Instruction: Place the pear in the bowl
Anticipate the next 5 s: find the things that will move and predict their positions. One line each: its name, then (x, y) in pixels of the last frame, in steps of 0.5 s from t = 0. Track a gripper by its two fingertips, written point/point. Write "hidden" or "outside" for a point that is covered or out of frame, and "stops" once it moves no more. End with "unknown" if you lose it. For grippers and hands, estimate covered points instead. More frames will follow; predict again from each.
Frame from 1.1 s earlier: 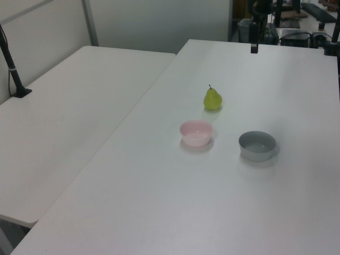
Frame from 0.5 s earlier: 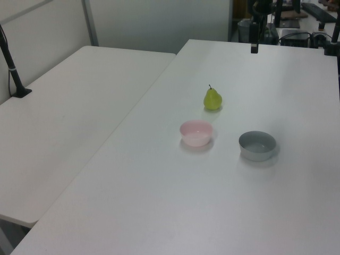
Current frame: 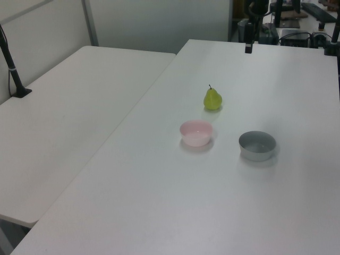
green pear: (212, 100) (212, 100) (212, 100) (212, 100) (212, 100) (212, 100) (211, 97) (209, 89) (207, 93) (205, 107) (200, 117)
gripper: (255, 41)/(249, 53) (245, 45)/(240, 56) (231, 60)/(225, 72) (222, 77)/(217, 89) (222, 88)/(213, 99) (217, 95)/(207, 106) (216, 97)/(207, 106) (214, 86)/(205, 95) (211, 87)/(204, 97) (208, 103)/(202, 114) (201, 114)/(195, 125)

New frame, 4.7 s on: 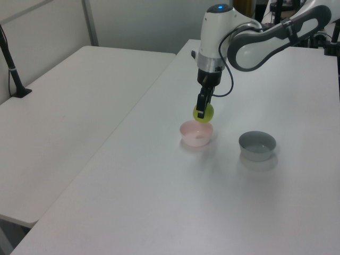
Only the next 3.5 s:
green pear: (203, 111) (199, 119) (198, 126) (199, 129) stops
gripper: (206, 106)/(201, 118) (200, 116)/(195, 128) (200, 119)/(195, 131) (200, 116)/(194, 130) (203, 94)/(196, 108) (231, 55)/(223, 66) (253, 38)/(245, 49) (254, 35)/(246, 46)

